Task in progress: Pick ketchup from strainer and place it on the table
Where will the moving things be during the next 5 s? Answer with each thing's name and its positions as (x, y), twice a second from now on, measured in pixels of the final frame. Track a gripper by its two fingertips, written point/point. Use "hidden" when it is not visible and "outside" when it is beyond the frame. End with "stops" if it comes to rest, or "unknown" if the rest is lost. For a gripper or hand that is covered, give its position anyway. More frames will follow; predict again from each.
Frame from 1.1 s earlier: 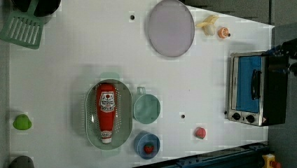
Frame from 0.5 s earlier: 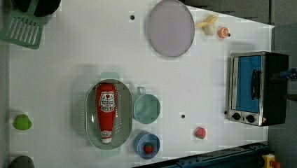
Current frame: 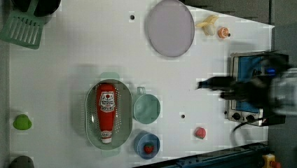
red ketchup bottle: (106, 111) (106, 111) (106, 111) (106, 112) (107, 113) (109, 114) (122, 117) (150, 106) (190, 89) (228, 73) (214, 80)
black robot gripper: (198, 85)/(220, 96) (133, 116)/(140, 120) (116, 107)/(126, 110) (103, 101)/(116, 102) (97, 101)/(114, 102) (100, 103)/(116, 104) (113, 103)/(129, 106) (141, 90)/(158, 94) (183, 74)/(199, 80) (222, 59)/(238, 67) (212, 66)/(226, 75)

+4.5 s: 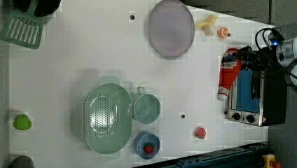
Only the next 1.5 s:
red ketchup bottle: (229, 73) (214, 79) (200, 86) (187, 92)
black robot gripper: (223, 58)/(238, 66) (212, 66)/(226, 74) (201, 73)/(214, 82) (192, 79)/(204, 89)

